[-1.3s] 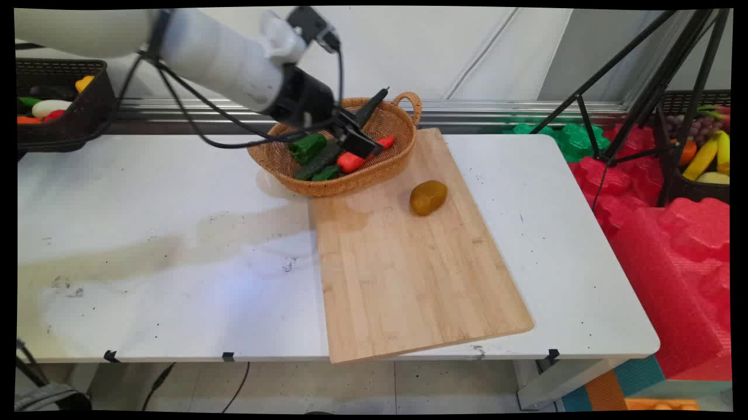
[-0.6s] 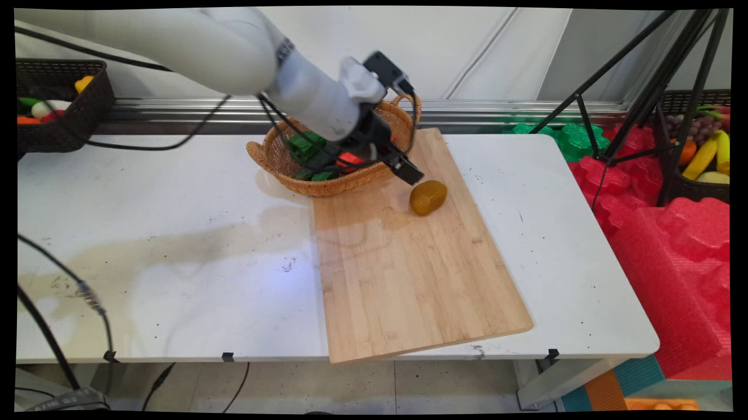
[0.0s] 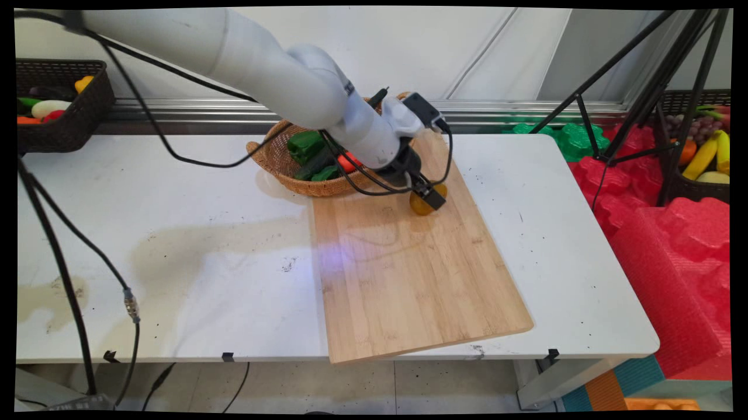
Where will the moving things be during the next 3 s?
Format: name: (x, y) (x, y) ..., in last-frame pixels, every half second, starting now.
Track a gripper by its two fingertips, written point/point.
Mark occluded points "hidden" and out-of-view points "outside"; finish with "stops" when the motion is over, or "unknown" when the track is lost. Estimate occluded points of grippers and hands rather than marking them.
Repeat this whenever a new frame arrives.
brown potato: (428, 197) (428, 183) (428, 168) (424, 150) (407, 121) (390, 91) (380, 112)
black robot gripper: (439, 204)/(425, 189) (437, 190)/(425, 174) (435, 176)/(424, 160) (430, 158)/(420, 142) (414, 128)/(403, 113) (397, 98)/(386, 83) (387, 119)/(375, 104)

